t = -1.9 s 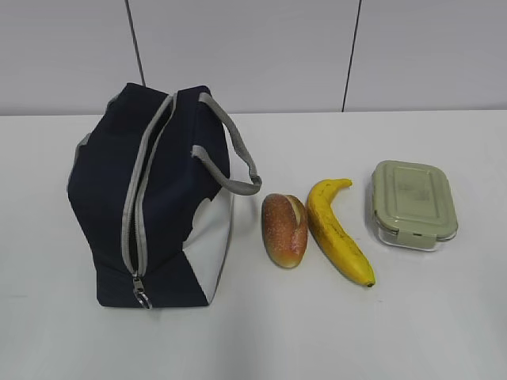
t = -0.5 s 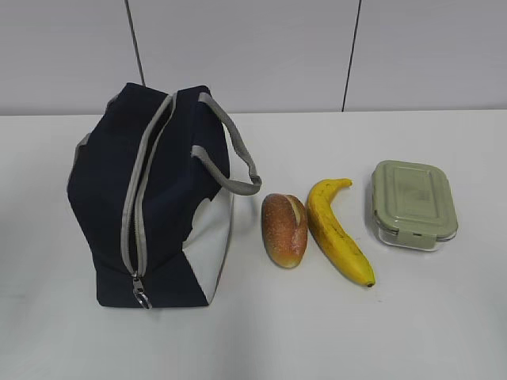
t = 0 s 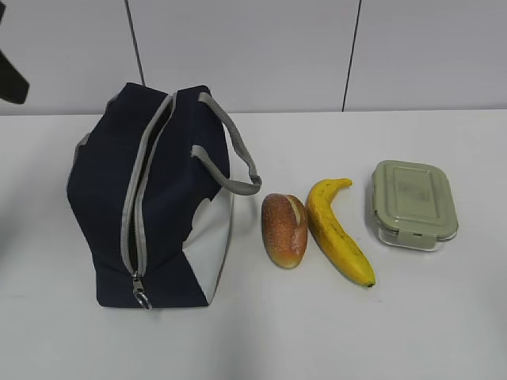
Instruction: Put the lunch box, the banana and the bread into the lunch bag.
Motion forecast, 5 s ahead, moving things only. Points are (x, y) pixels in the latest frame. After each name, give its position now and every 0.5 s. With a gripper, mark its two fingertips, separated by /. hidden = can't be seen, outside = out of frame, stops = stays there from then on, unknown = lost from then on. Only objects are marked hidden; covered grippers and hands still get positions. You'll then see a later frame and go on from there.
robot's left gripper: outside/(22, 93) (85, 101)/(116, 95) (108, 135)/(134, 130) (120, 133)/(121, 132) stops
robot's right gripper: outside outside outside outside outside outside outside (474, 195)/(501, 202) (466, 196)/(489, 208) (446, 208)/(464, 220) (428, 188)/(450, 207)

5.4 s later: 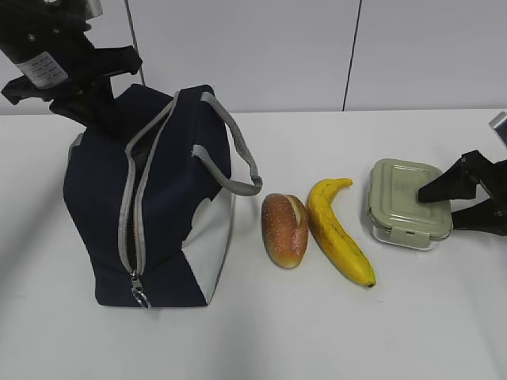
navy lunch bag: (154, 198) (154, 198) (154, 198) (180, 190) (183, 191) (184, 192) (184, 192) (181, 192) (181, 192) (176, 192) (170, 192)
green-lidded lunch box: (410, 203) (407, 203) (391, 180) (369, 104) (293, 117) (228, 138) (216, 167) (198, 185) (195, 186) (187, 194) (180, 202)
robot's left gripper: (120, 134)/(120, 134) (120, 135)/(120, 135) (120, 135)/(120, 135) (157, 119)/(157, 119) (157, 118)/(157, 118) (157, 118)/(157, 118) (157, 118)/(157, 118) (156, 118)/(156, 118) (155, 120)/(155, 120) (153, 121)/(153, 121) (146, 126)/(146, 126)
robot's right gripper: (420, 201)/(445, 222) (411, 201)/(430, 223) (407, 183)/(417, 201) (385, 110)/(391, 131) (270, 78)/(278, 103) (254, 140)/(271, 157) (221, 163)/(239, 179) (205, 184)/(223, 201) (204, 188)/(220, 205) (199, 185)/(218, 206) (182, 157)/(197, 177)

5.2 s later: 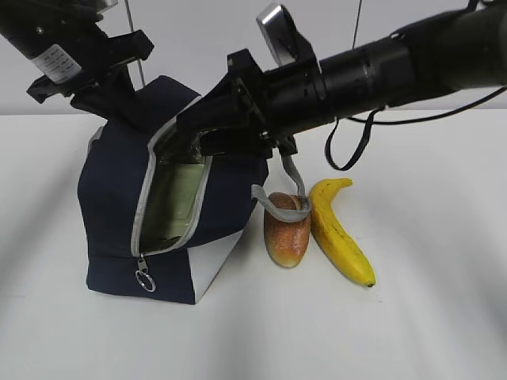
yellow banana: (336, 233) (336, 233) (336, 233) (336, 233) (336, 233) (340, 233) (350, 171) (279, 147) (196, 154) (194, 172) (183, 168)
robot's right gripper: (183, 129)/(201, 148) (281, 155)/(309, 158) (335, 209)/(363, 205) (326, 234)/(364, 224) (315, 236)/(350, 226) (321, 239)/(339, 233) (355, 173)/(376, 165) (239, 124)/(260, 131) (180, 140)/(199, 153) (181, 156)/(199, 169) (164, 134)/(196, 160)

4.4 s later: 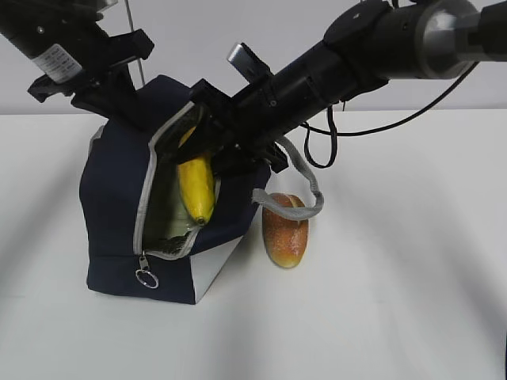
yellow banana: (196, 174) (186, 165) (174, 182) (176, 176) stops
brown bread roll: (284, 230) (284, 230) (284, 230) (284, 230) (284, 230) (284, 230) (284, 230) (277, 229) (276, 229) (254, 189) (231, 150)
robot's right gripper: (183, 158)/(202, 171) (169, 139)/(195, 159) (176, 153)/(203, 169) (219, 145)/(249, 154) (288, 238)/(321, 241) (293, 269)/(325, 272) (280, 243)/(324, 244) (261, 230)/(302, 231) (264, 232)/(294, 232) (331, 223)/(359, 222) (300, 125)/(326, 137)

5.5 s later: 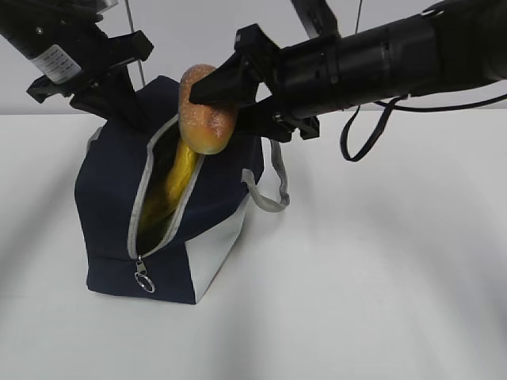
navy lunch bag: (167, 192) (168, 192) (169, 192) (170, 192) (170, 192) (171, 192) (204, 183) (287, 159) (288, 169) (288, 174) (288, 174)
yellow banana: (174, 177) (174, 177) (174, 178) (175, 177) (176, 176) (178, 175) (190, 170) hidden hidden hidden hidden
brown bread roll: (207, 109) (197, 140) (188, 171) (189, 183) (199, 182) (204, 178) (212, 176) hidden hidden hidden hidden
robot's left gripper: (144, 127)/(144, 127) (144, 127)/(144, 127) (144, 127)/(144, 127) (144, 127)/(144, 127) (144, 127)/(144, 127) (144, 127)/(144, 127) (199, 128)/(199, 128) (270, 106)/(270, 106) (273, 120)/(273, 120) (247, 99)/(281, 88) (219, 86)/(253, 82)
robot's right gripper: (200, 100)/(225, 123) (185, 148)/(210, 170) (178, 146)/(211, 175) (229, 91)/(260, 116) (240, 146)/(270, 162) (242, 167)/(252, 173) (266, 141)/(267, 141) (314, 96)/(315, 96) (316, 128)/(317, 128) (304, 121)/(327, 127) (330, 100)/(356, 105)

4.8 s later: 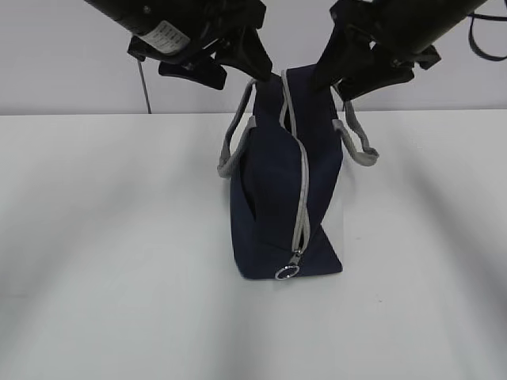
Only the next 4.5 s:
robot's left gripper: (231, 81)/(266, 73) (208, 118)/(242, 120) (174, 147)/(204, 159) (172, 139)/(201, 150) (173, 112)/(203, 122) (170, 111)/(199, 124) stops
robot's right gripper: (314, 89)/(339, 96) (345, 140)/(370, 140) (356, 288)/(366, 261) (359, 320)/(365, 285) (319, 295)/(328, 269) (309, 310)/(316, 283) (306, 311)/(313, 285) (303, 305)/(311, 280) (298, 301)/(305, 278) (302, 321)/(308, 297)

